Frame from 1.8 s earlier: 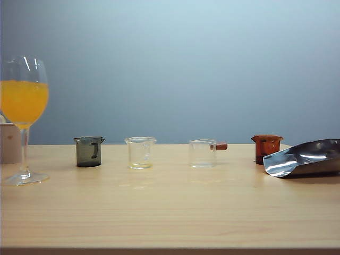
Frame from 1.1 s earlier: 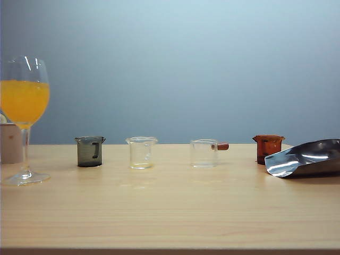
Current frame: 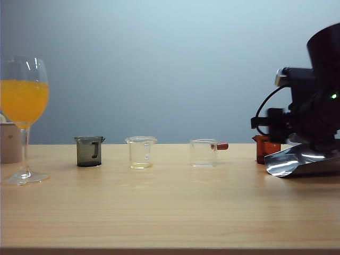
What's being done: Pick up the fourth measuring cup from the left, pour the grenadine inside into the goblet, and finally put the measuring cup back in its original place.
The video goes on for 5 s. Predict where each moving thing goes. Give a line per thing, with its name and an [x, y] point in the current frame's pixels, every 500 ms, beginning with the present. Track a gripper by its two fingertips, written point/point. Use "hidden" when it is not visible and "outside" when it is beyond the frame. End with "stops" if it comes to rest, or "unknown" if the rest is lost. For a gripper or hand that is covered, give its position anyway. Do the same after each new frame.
amber glass measuring cup: [267, 149] [265, 149] [263, 149] [258, 139] [239, 113] [192, 72] [117, 23] [80, 38] [55, 41] [50, 40] [42, 32]
shiny metal scoop: [308, 158] [311, 158] [313, 157] [319, 157] [319, 159] stops
robot's left gripper: outside outside outside outside [71, 0]/[71, 0] outside outside outside outside outside outside
robot's right gripper: [273, 135]/[290, 136] [246, 145]/[283, 143] [248, 152]/[283, 149] [252, 156]/[271, 155] [237, 125]/[255, 125] [182, 87]/[199, 89] [105, 26]/[126, 34] [64, 42]/[85, 49] [45, 49]/[67, 51] [36, 48]/[59, 47] [35, 45]/[55, 39]

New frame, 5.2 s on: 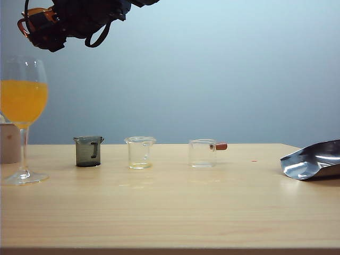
amber glass measuring cup: [41, 27] [40, 26] [39, 25] [36, 23] [31, 22] [27, 17] stops
robot's right gripper: [35, 39]/[54, 32] [34, 38]/[53, 30] [35, 38]/[53, 29] [34, 39]/[49, 26] [28, 36]/[42, 21] [26, 34]/[38, 16] [24, 34]/[35, 14] [25, 35]/[33, 14] stops

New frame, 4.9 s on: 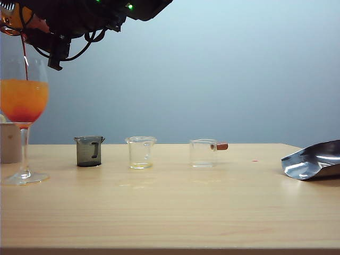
amber glass measuring cup: [25, 17] [26, 18] [27, 19] [28, 19] [28, 21] [21, 20] [17, 19] [17, 17] [18, 16] [22, 16] [49, 27]
robot's right gripper: [26, 36]/[31, 13] [27, 37]/[31, 12] [28, 36]/[29, 11] [29, 33]/[29, 7] [29, 34]/[26, 7] [22, 30]/[16, 2] [17, 26]/outside [18, 30]/[9, 0] [16, 30]/[11, 1] [26, 33]/[37, 13] [38, 38]/[60, 36]

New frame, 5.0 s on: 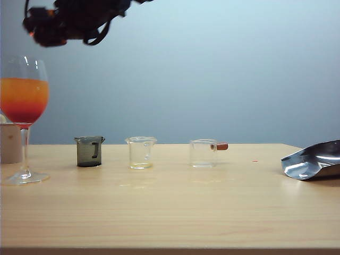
amber glass measuring cup: [50, 28] [80, 28] [95, 31] [135, 19] [200, 50] [246, 107] [254, 136] [248, 147] [243, 150] stops
robot's right gripper: [39, 37]/[61, 35] [70, 27]/[88, 33] [83, 30]/[100, 37] [117, 16]/[132, 23] [195, 45]/[213, 48] [241, 115]/[263, 116] [245, 139]/[266, 139] [240, 153]/[261, 153] [228, 153]/[263, 154] [230, 145]/[267, 147] [228, 126]/[265, 129]

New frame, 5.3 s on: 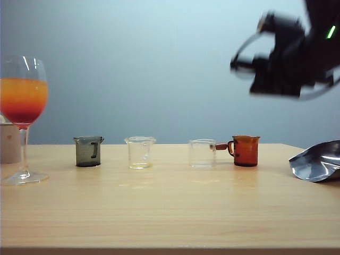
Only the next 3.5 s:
robot's right gripper: [251, 95]/[253, 95] [333, 21]/[336, 22] outside outside outside outside outside outside

